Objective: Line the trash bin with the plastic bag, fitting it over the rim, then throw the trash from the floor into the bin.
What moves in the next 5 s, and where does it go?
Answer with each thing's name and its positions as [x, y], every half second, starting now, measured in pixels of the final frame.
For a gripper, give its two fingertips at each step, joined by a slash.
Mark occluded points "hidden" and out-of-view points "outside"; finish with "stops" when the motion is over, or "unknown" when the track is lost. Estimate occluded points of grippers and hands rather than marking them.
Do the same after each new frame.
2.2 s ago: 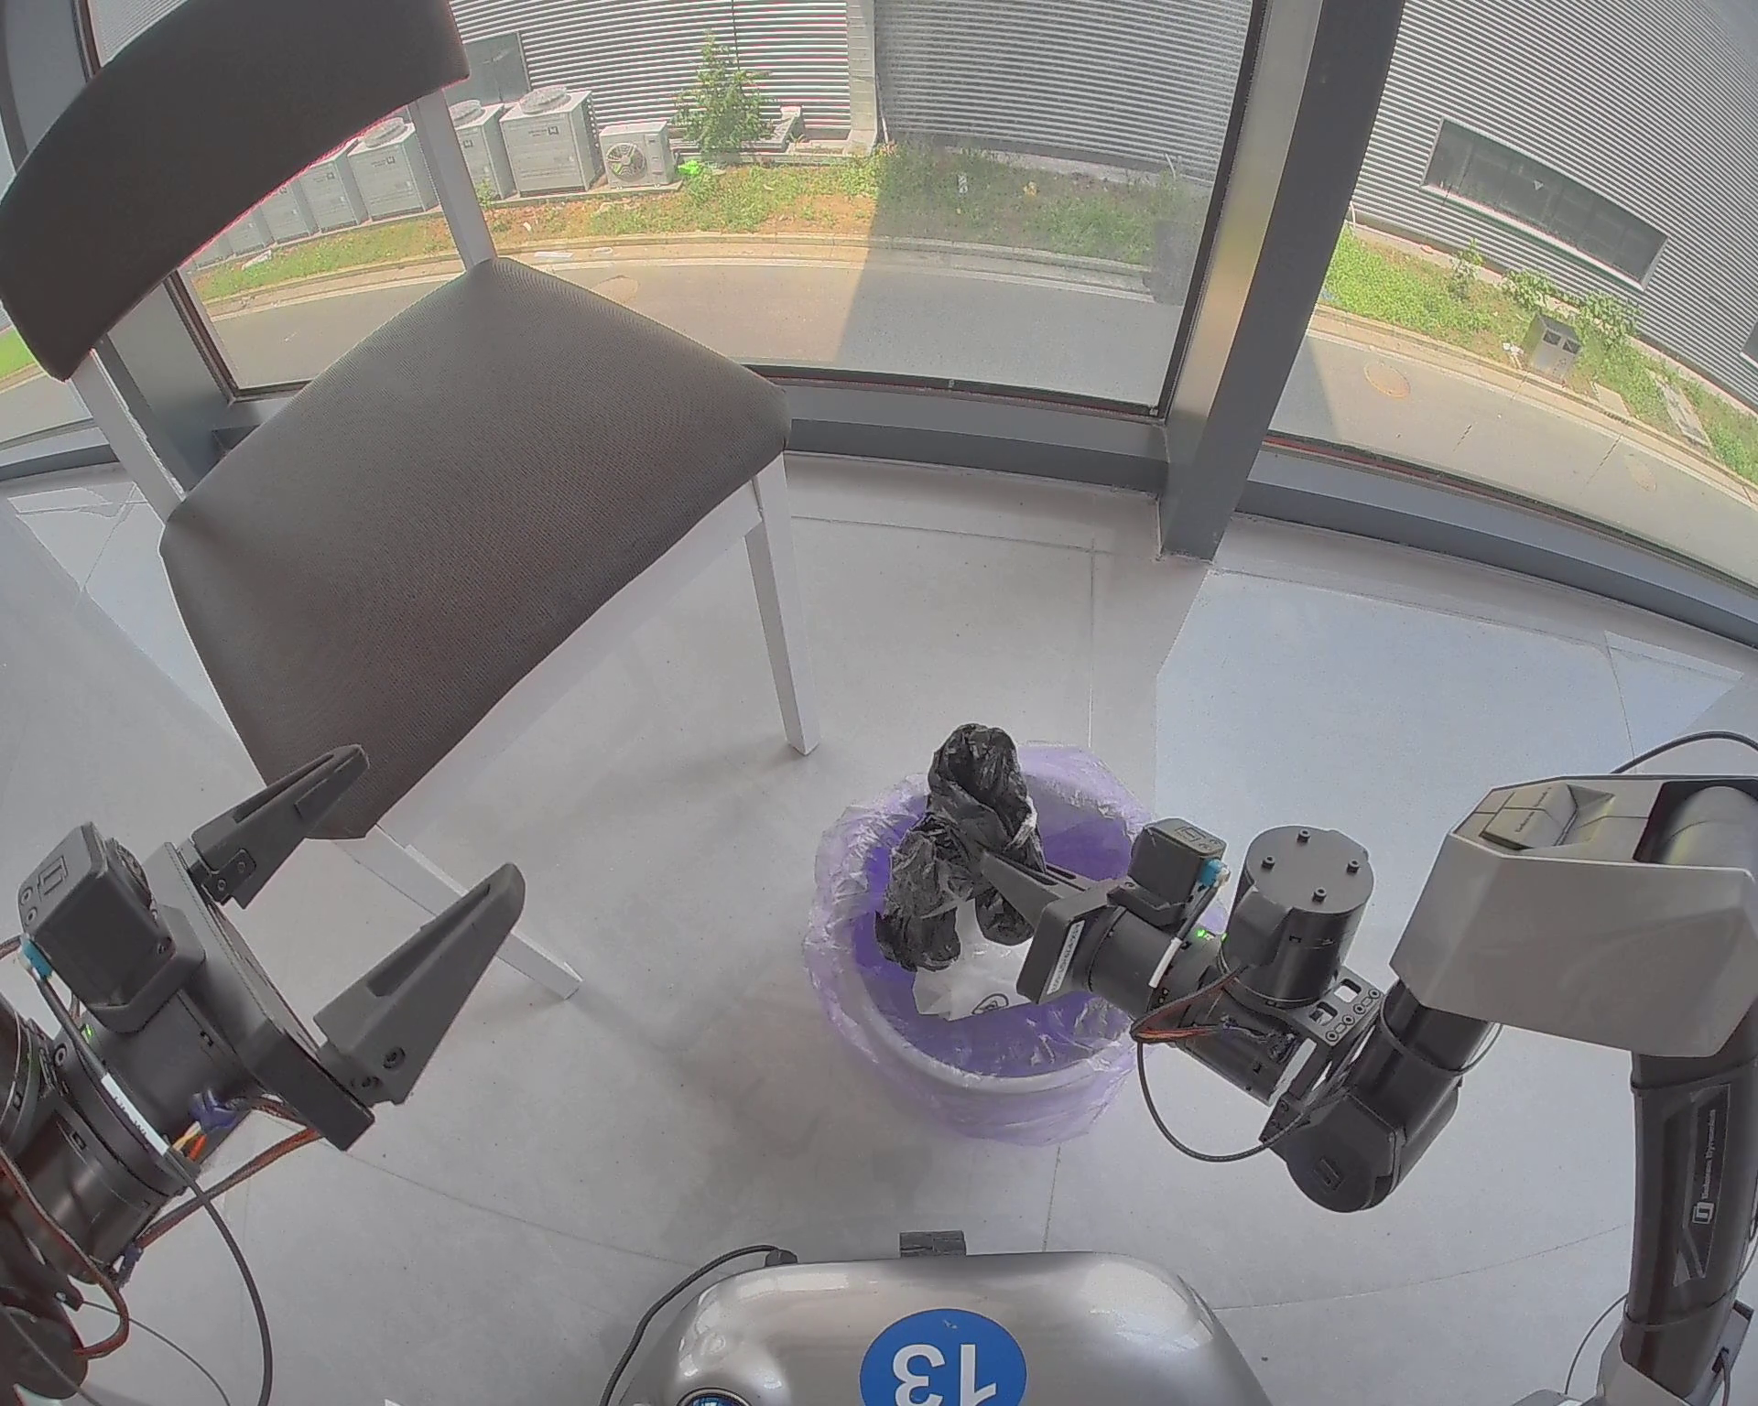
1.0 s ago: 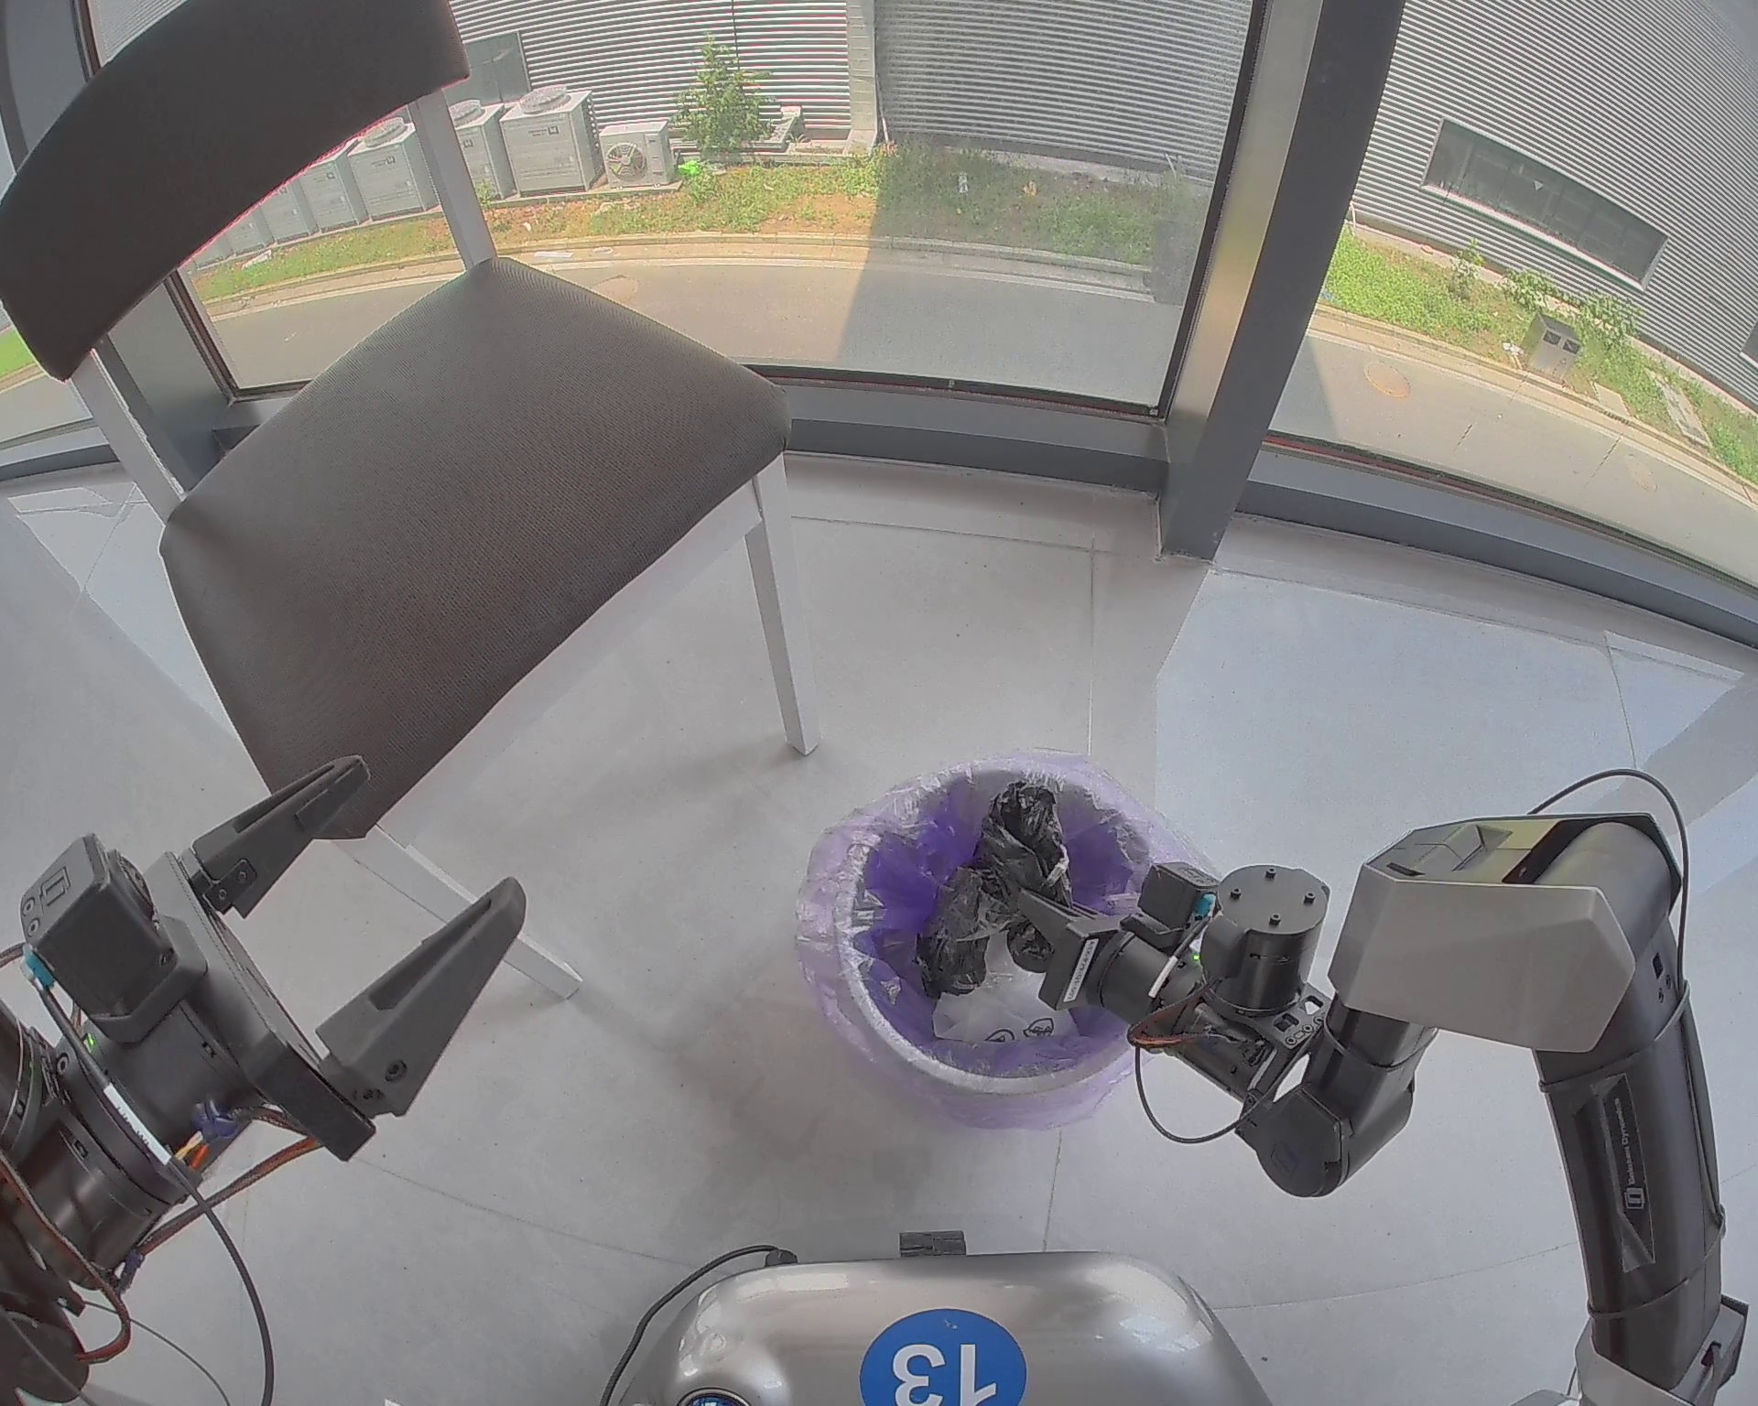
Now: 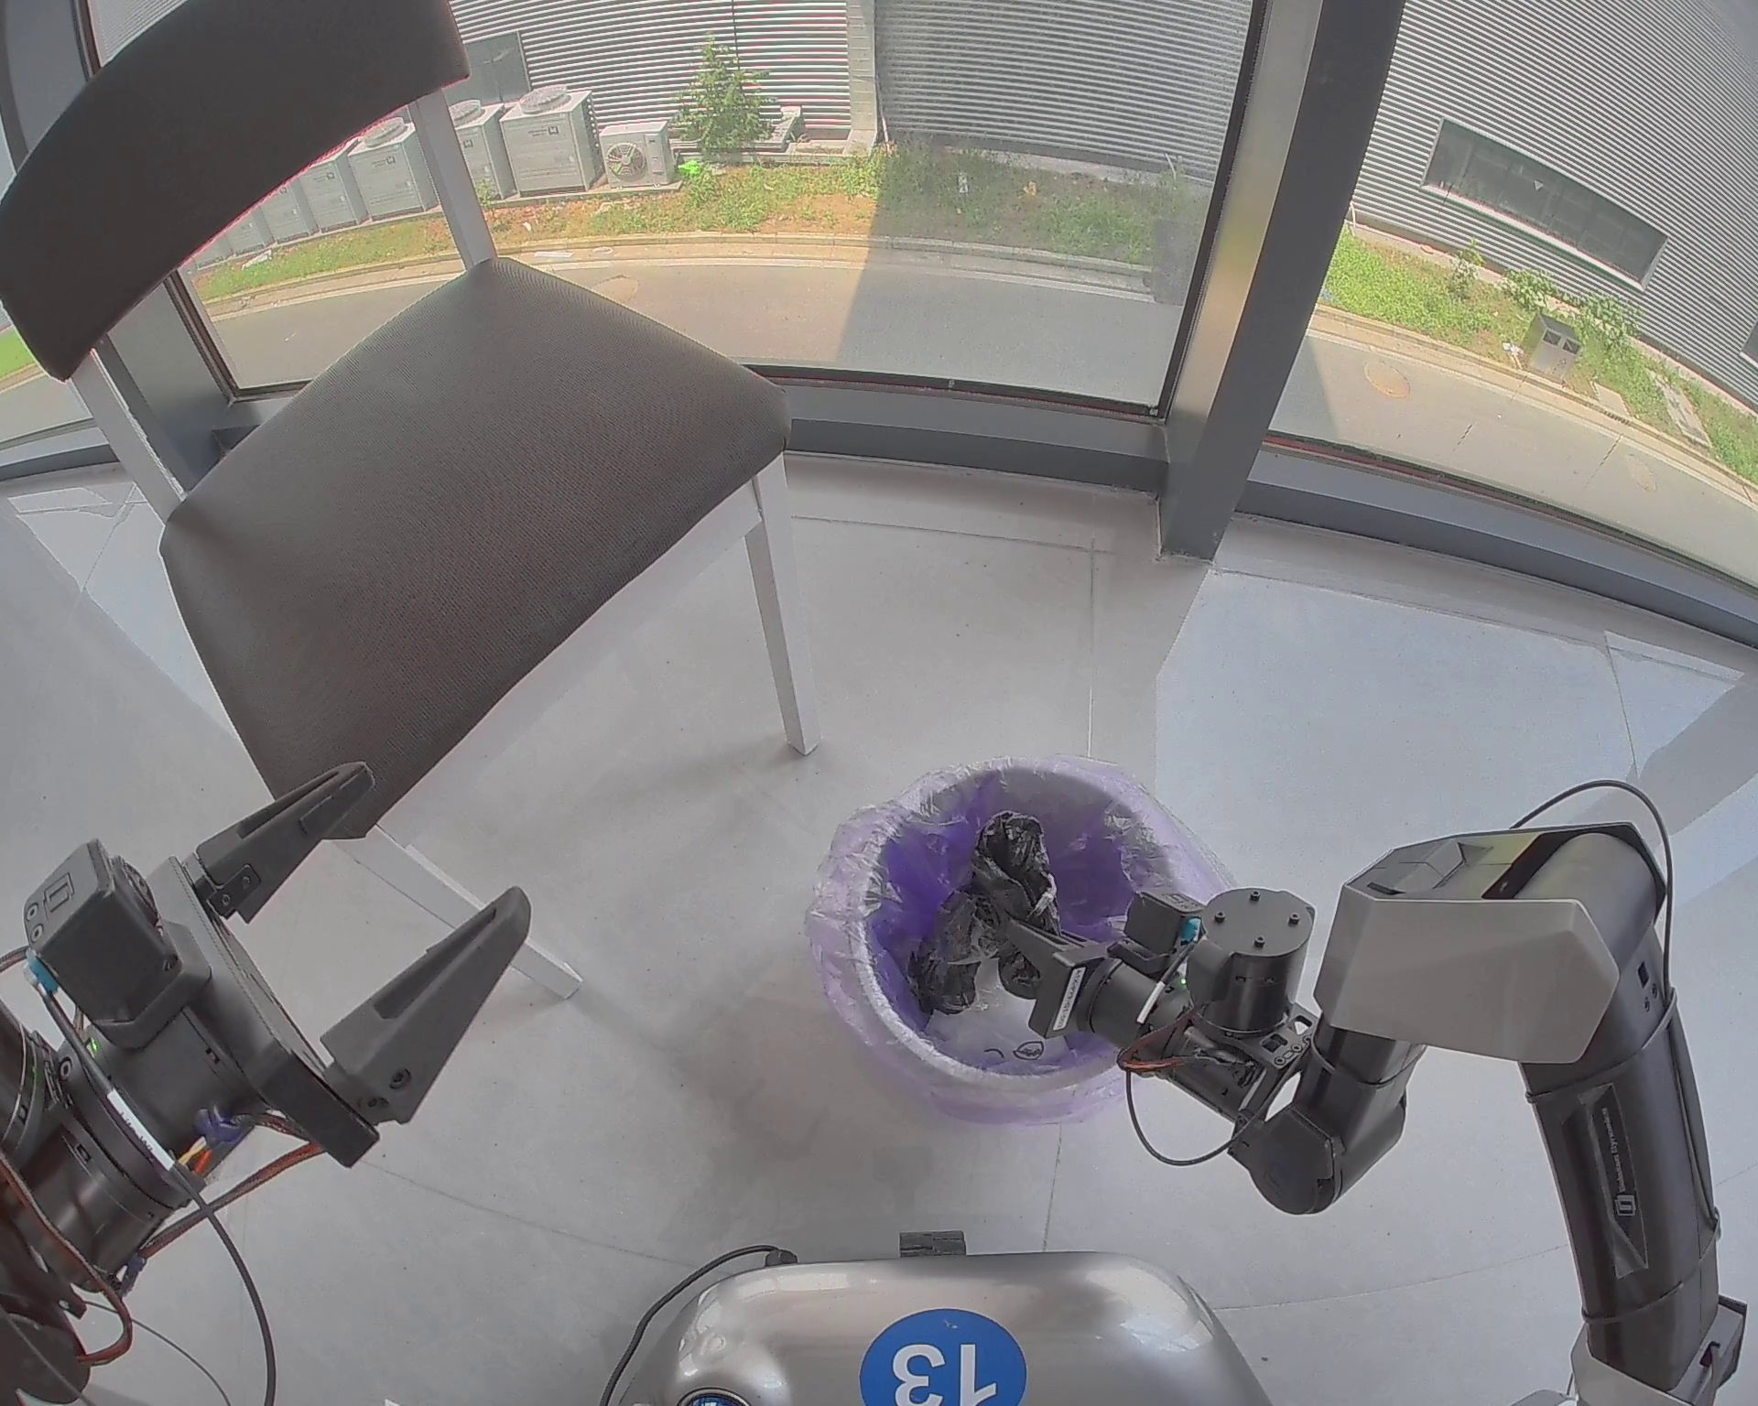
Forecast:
crumpled black and white plastic trash: [992, 939] [1027, 873] [1022, 838] [1007, 861] [993, 885] [978, 909] stops
robot's right gripper: [1013, 922]/[1018, 921] [1053, 856]/[1059, 855] [1049, 827]/[1055, 825] [1021, 817]/[1074, 809] [1003, 809]/[1111, 792] [1167, 811]/[1276, 763] [1244, 874]/[1346, 811] [1235, 916]/[1333, 856] [1217, 964]/[1310, 901] [1165, 960]/[1261, 906] [1159, 945]/[1256, 900]

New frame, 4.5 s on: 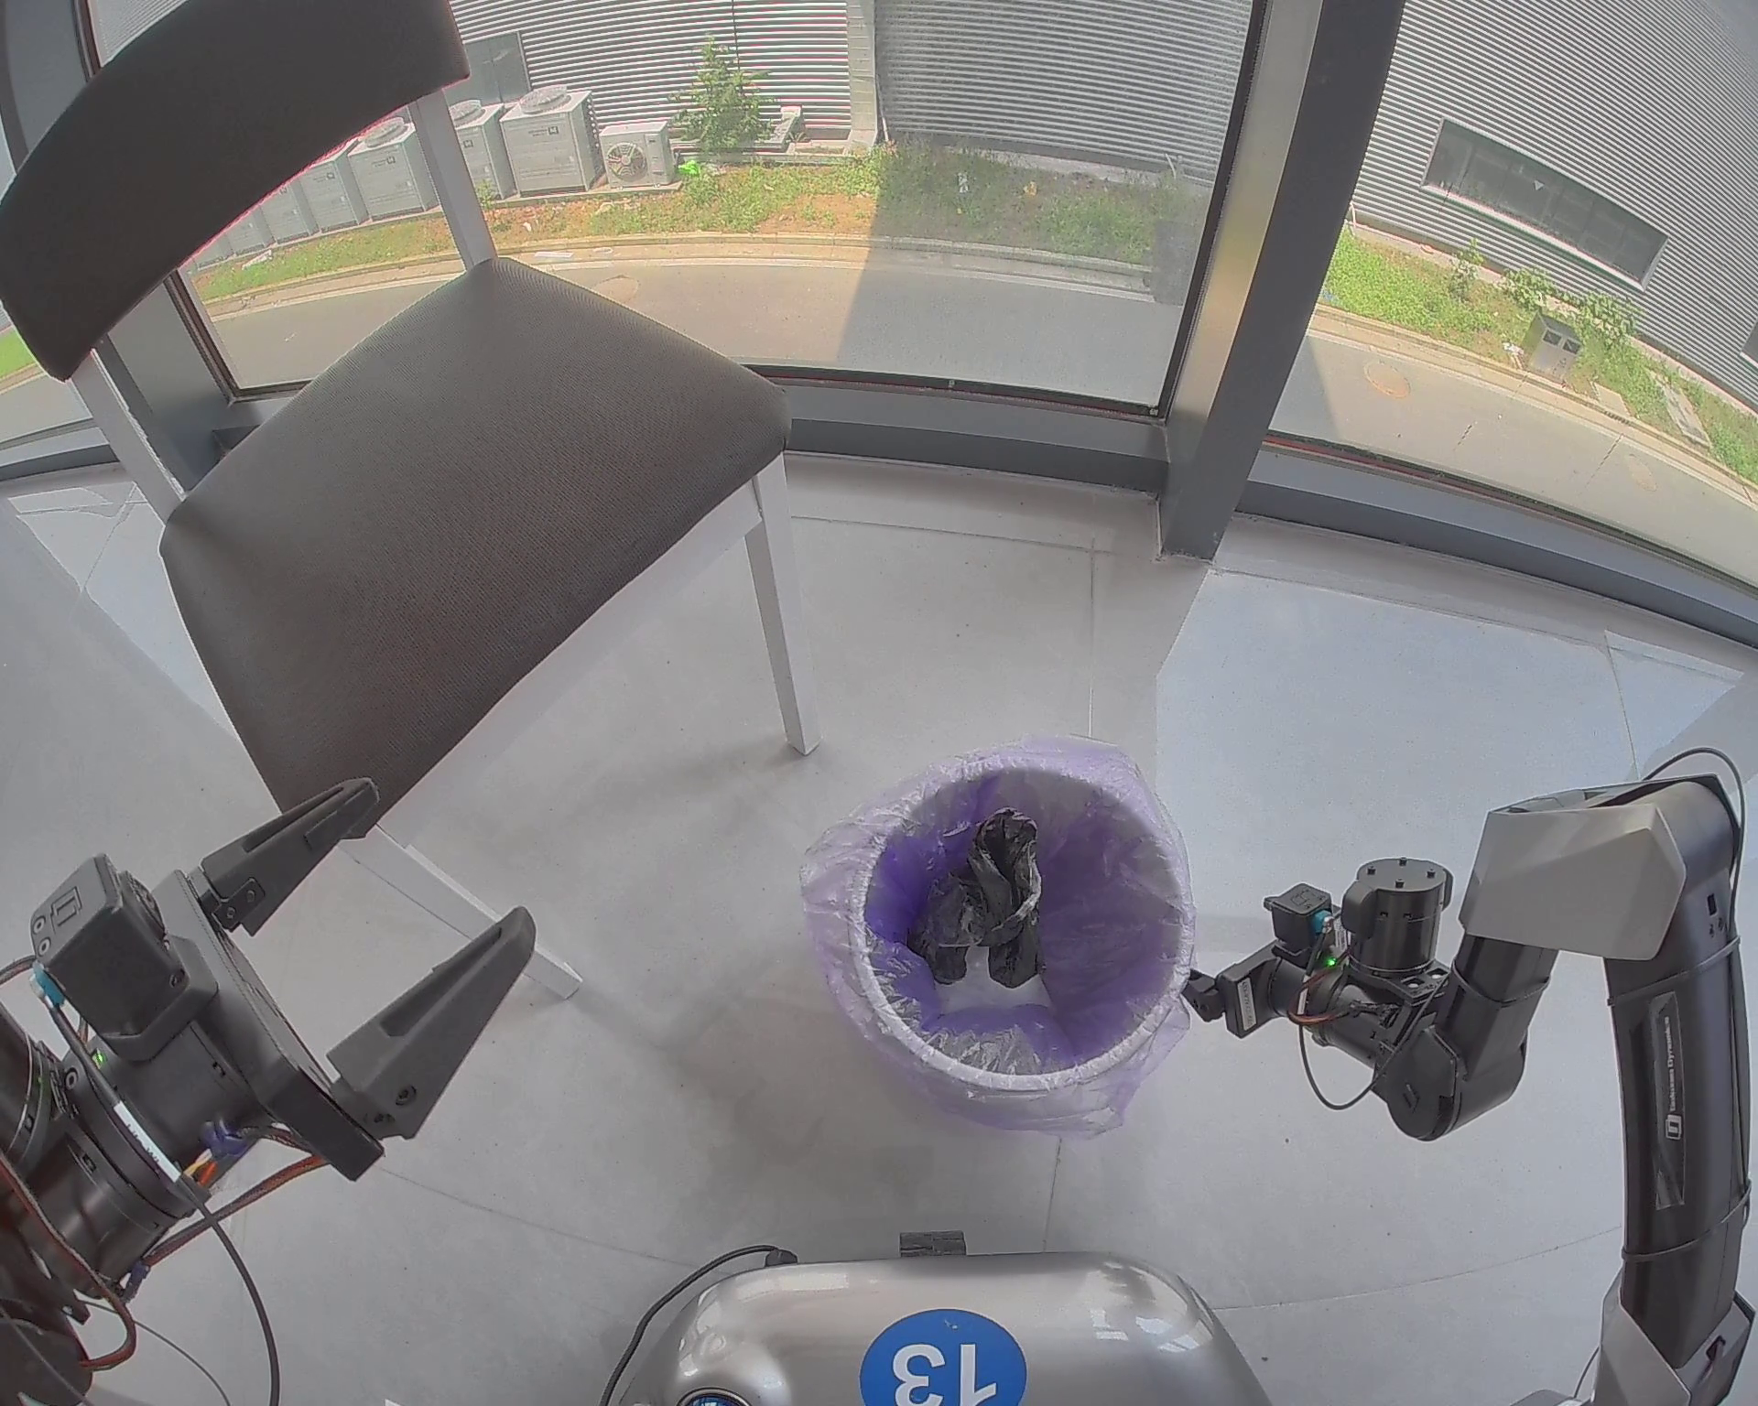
robot's left gripper: [375, 804]/[527, 944] [376, 806]/[529, 947] [376, 804]/[529, 945] [418, 853]/[573, 987] [585, 876]/[736, 956] [708, 872]/[838, 913] [724, 863]/[843, 894] [742, 869]/[852, 895] [746, 865]/[852, 889] [717, 858]/[825, 880] [691, 873]/[800, 912]
robot's right gripper: [1165, 960]/[1261, 906] [1159, 945]/[1256, 900] [1223, 889]/[1315, 845] [1250, 845]/[1344, 803] [1267, 783]/[1367, 746] [1323, 685]/[1428, 650] [1342, 656]/[1447, 622] [1342, 660]/[1447, 626] [1337, 667]/[1442, 632] stops

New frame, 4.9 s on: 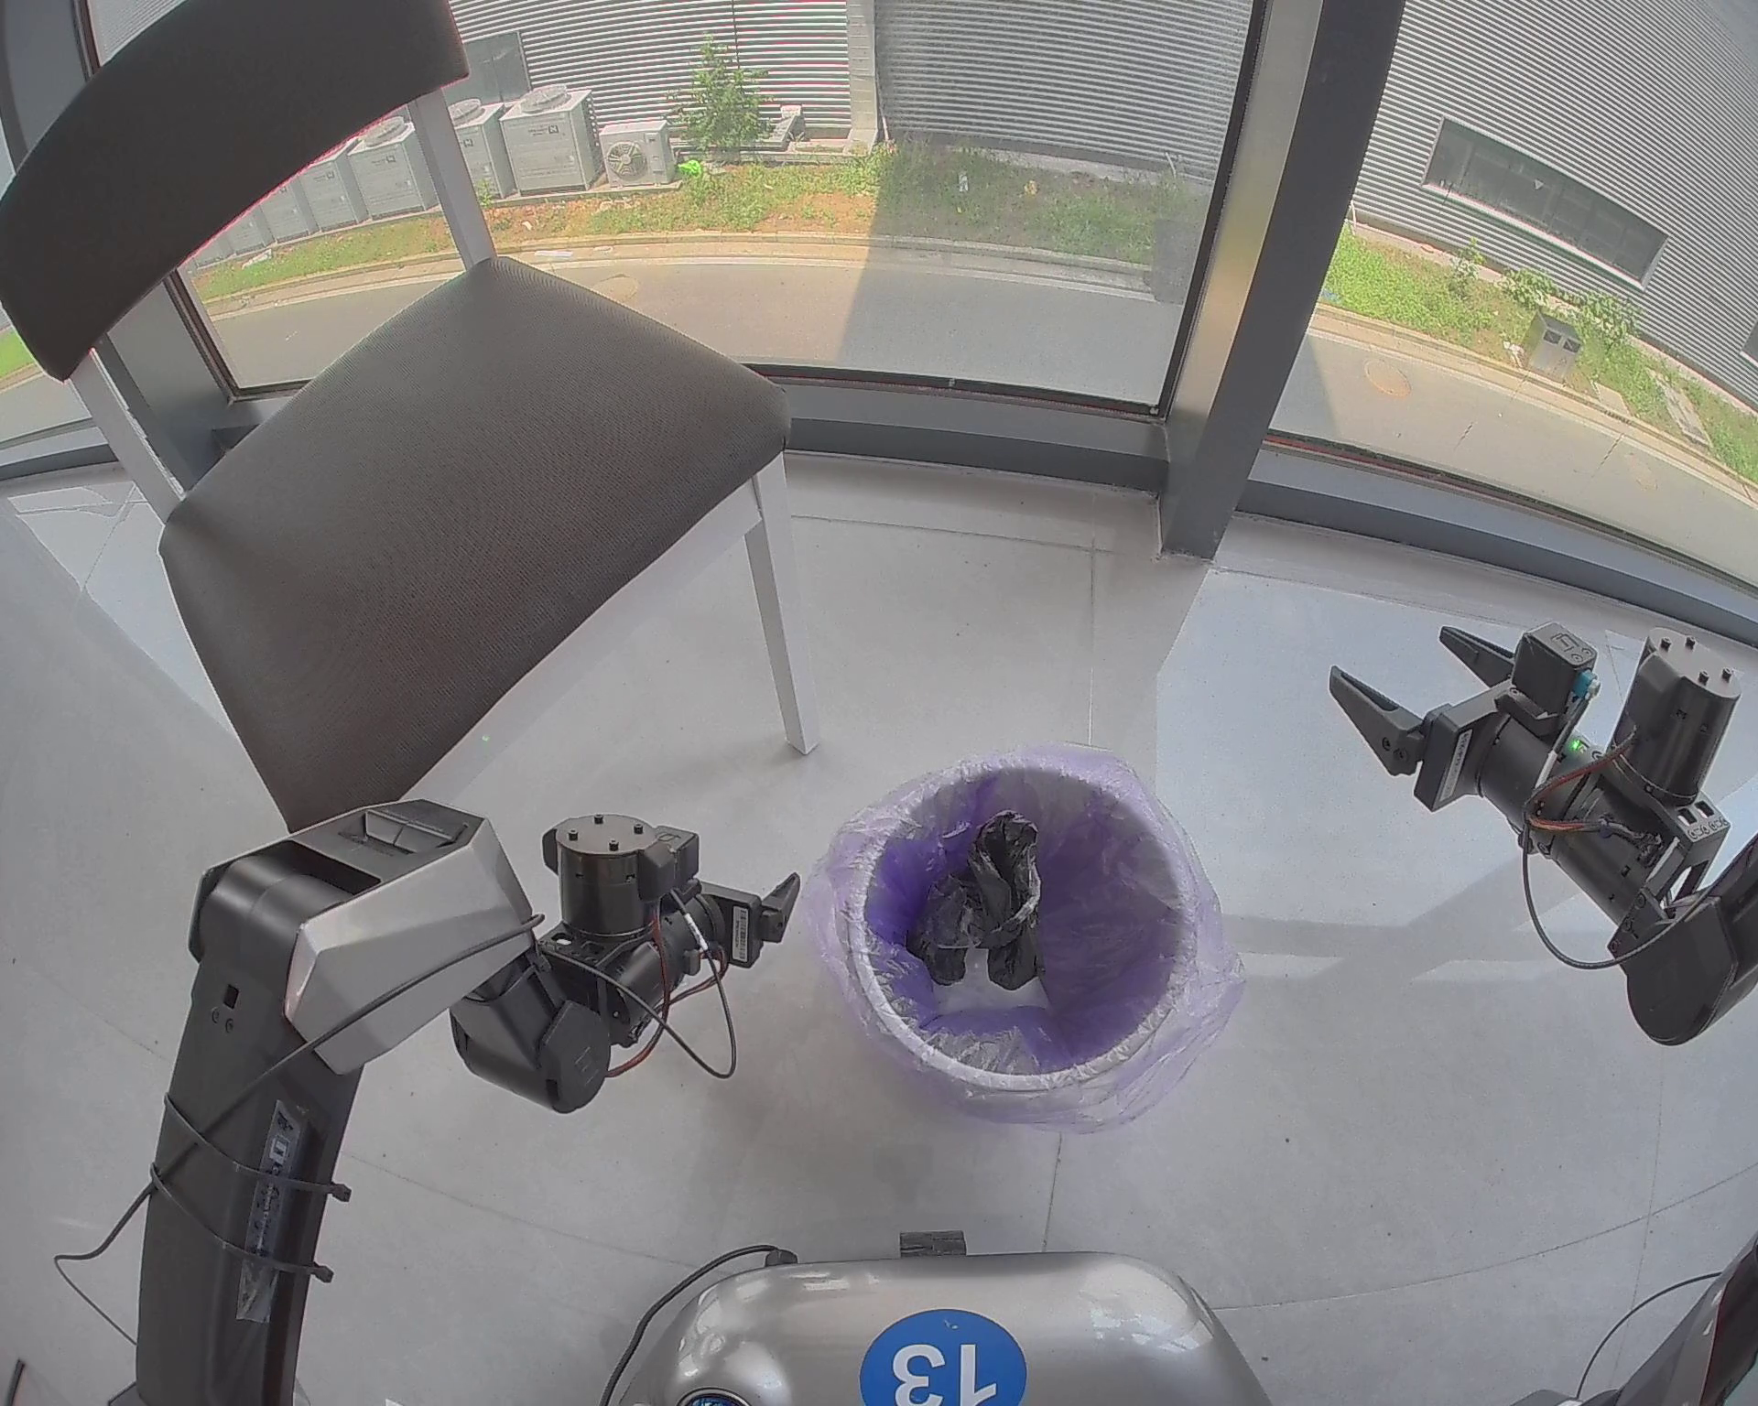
crumpled black and white plastic trash: [978, 909] [978, 909] [978, 909] [978, 909] [982, 908] [986, 906] [991, 904] [1004, 896] [1021, 893] stops
purple plastic bag: [1025, 934] [1026, 935] [1027, 936] [1027, 936] [1032, 935] [1037, 933] [1043, 931] [1058, 925] [1077, 919] stops
round trash bin: [1016, 931] [1016, 931] [1016, 931] [1016, 931] [1021, 929] [1026, 926] [1032, 923] [1046, 914] [1060, 907] stops
robot's left gripper: [684, 861]/[795, 893] [725, 950]/[802, 1038] [812, 946]/[876, 1043] [852, 966]/[869, 994] [838, 972]/[841, 977] [810, 941]/[851, 1051] [859, 909]/[898, 1021] [894, 958]/[897, 967] [901, 945]/[903, 950] [918, 967]/[919, 972] [895, 927]/[930, 1025]
robot's right gripper: [1336, 675]/[1441, 640] [1335, 683]/[1439, 646] [1335, 690]/[1439, 652] [1340, 688]/[1443, 651] [1339, 692]/[1442, 655] [1337, 696]/[1440, 658] [1339, 696]/[1441, 657] [1343, 695]/[1445, 656] [1341, 700]/[1442, 661] stops

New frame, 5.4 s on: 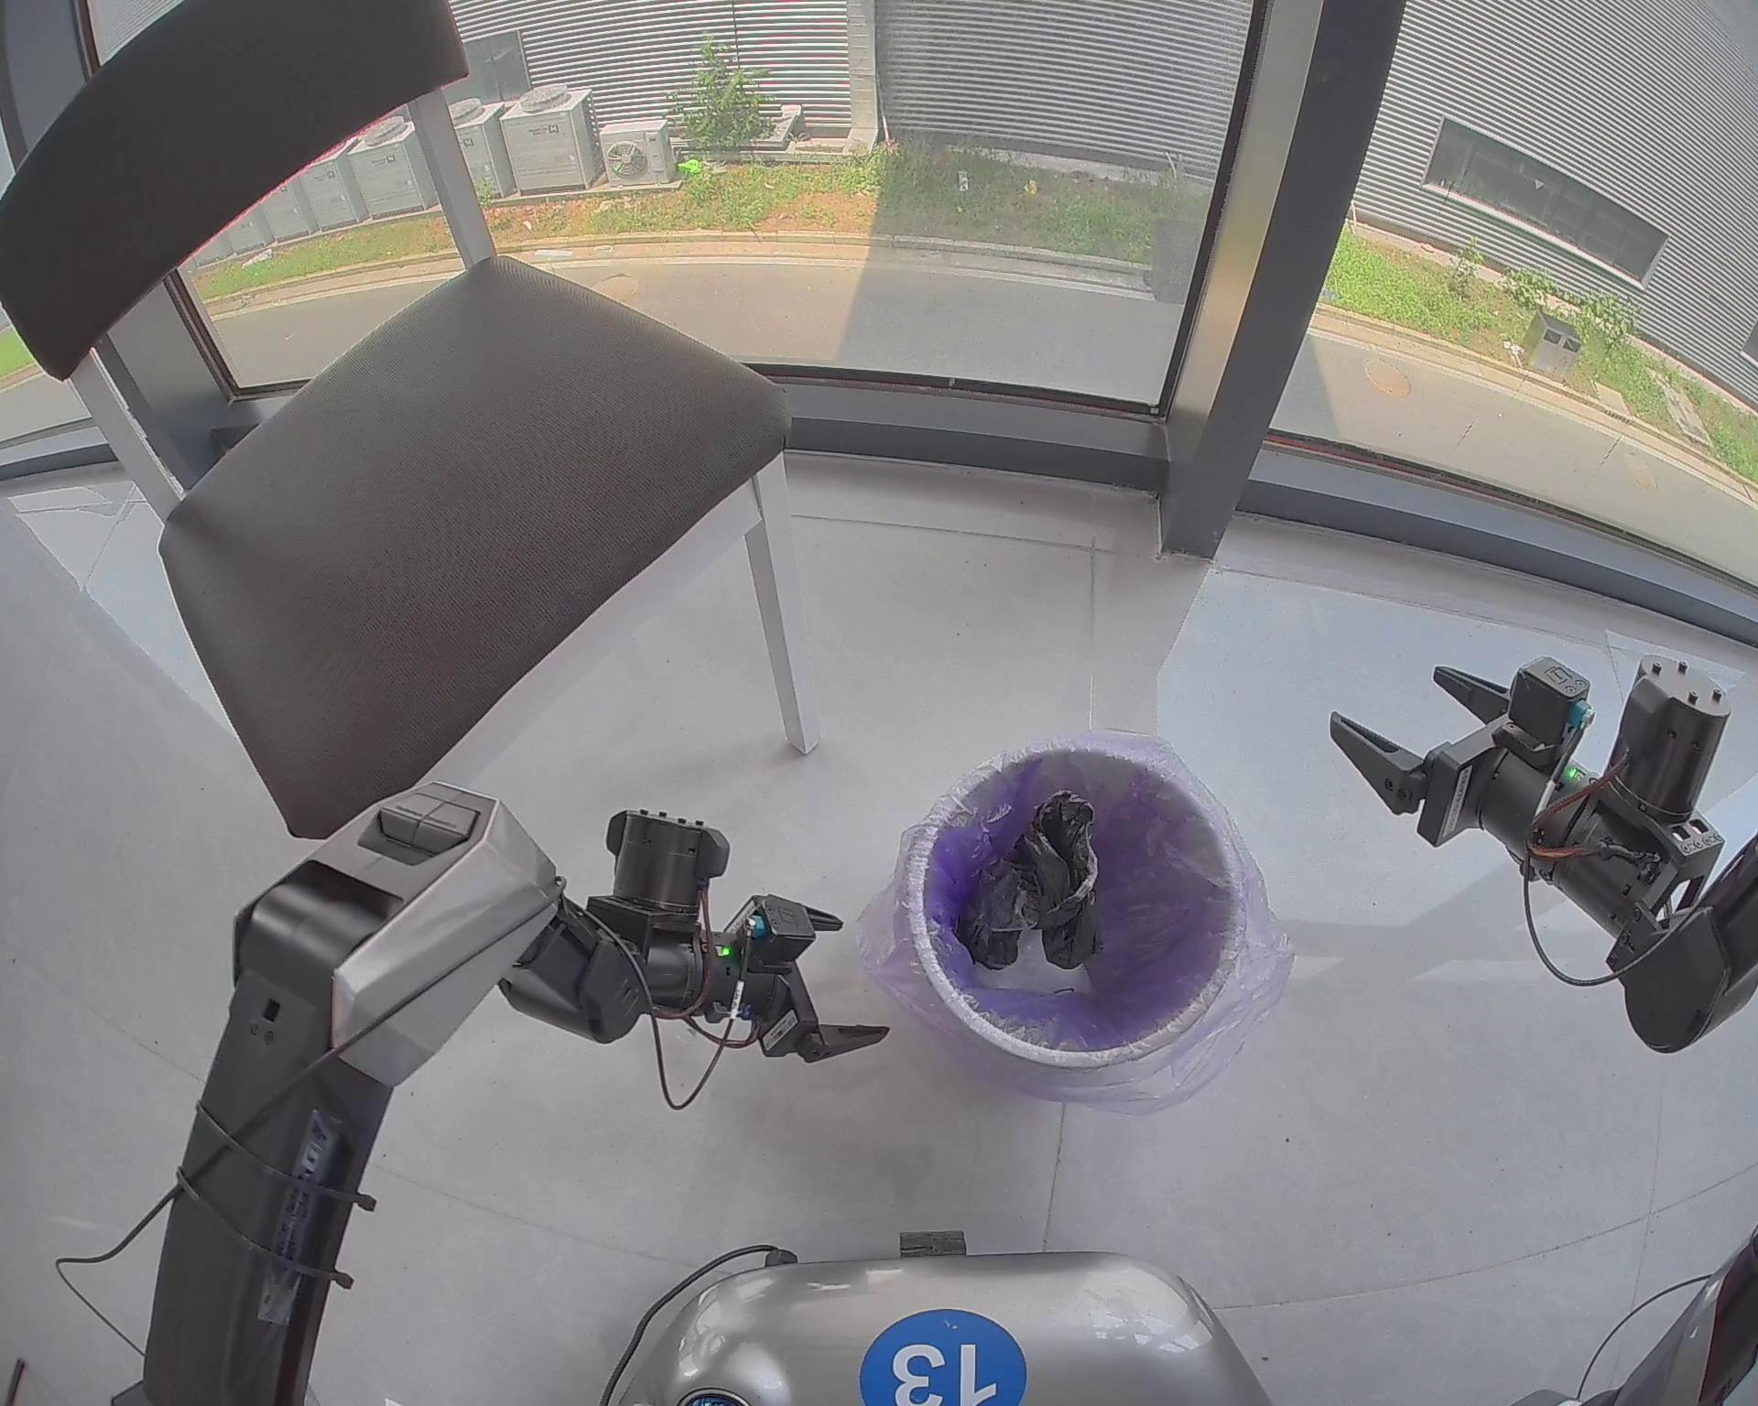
robot's left gripper: [838, 931]/[878, 1036] [836, 824]/[891, 953] [890, 534]/[1027, 627] [703, 324]/[870, 349] [439, 319]/[588, 348] [265, 258]/[404, 271] [33, 170]/[158, 115] outside stops
robot's right gripper: [1338, 721]/[1437, 680] [1357, 764]/[1455, 720] [1379, 770]/[1477, 731] [1288, 790]/[1402, 748] [1382, 580]/[1491, 578] [1514, 259]/[1616, 297] [1645, 107]/[1741, 176] outside stops

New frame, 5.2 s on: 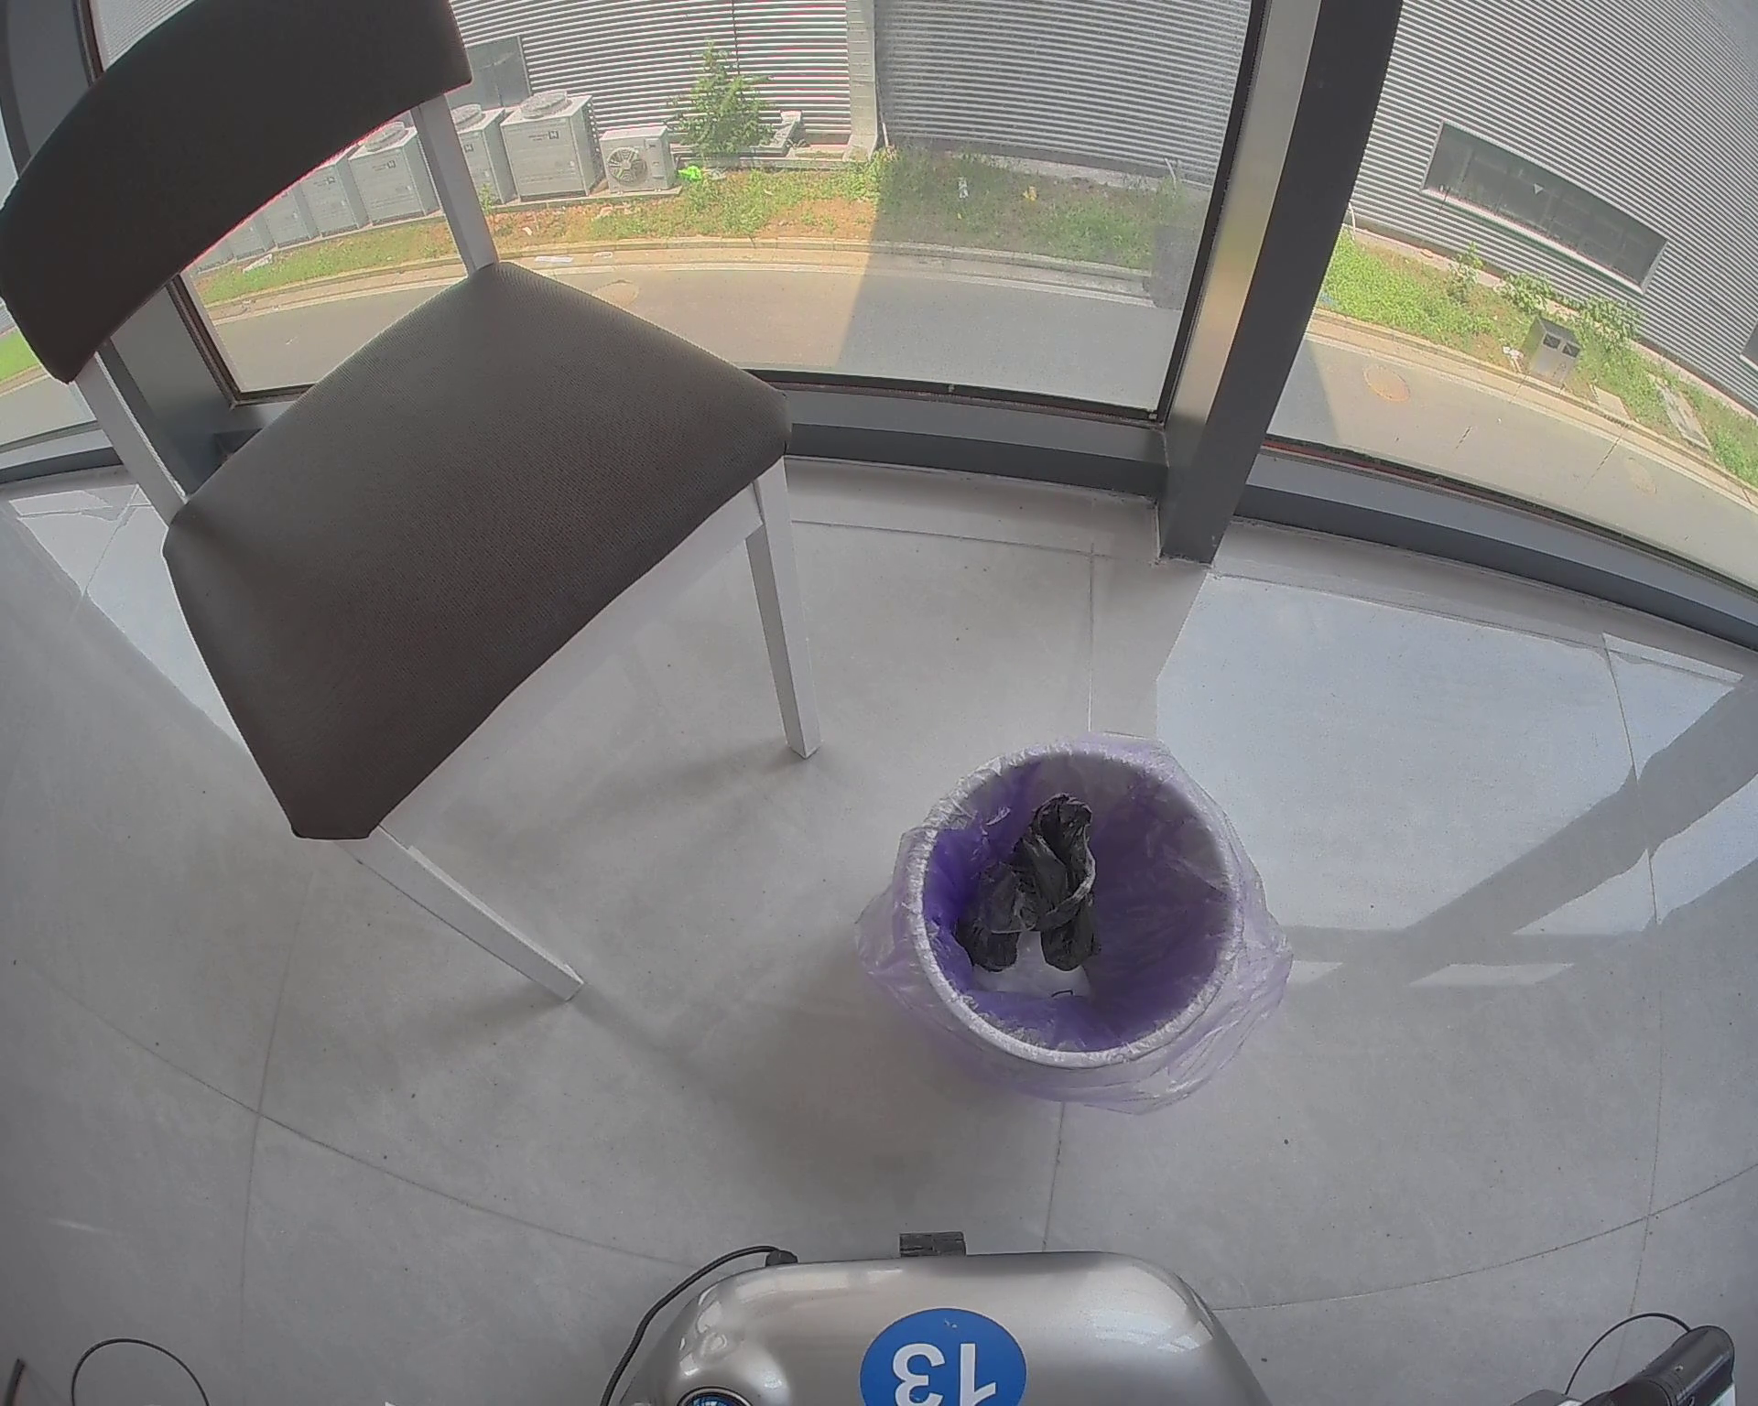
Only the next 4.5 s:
robot's left gripper: outside outside outside [12, 1101]/[158, 1216] [90, 1158]/[235, 1260] [105, 1180]/[242, 1265] [105, 1183]/[238, 1261] [105, 1183]/[238, 1261] [102, 1182]/[234, 1257] [93, 1178]/[221, 1246]
robot's right gripper: outside outside outside outside [1732, 1146]/outside [1673, 1183]/outside [1650, 1196]/[1746, 1098] [1646, 1199]/[1747, 1098] [1631, 1211]/[1736, 1112] [1652, 1185]/[1746, 1115]

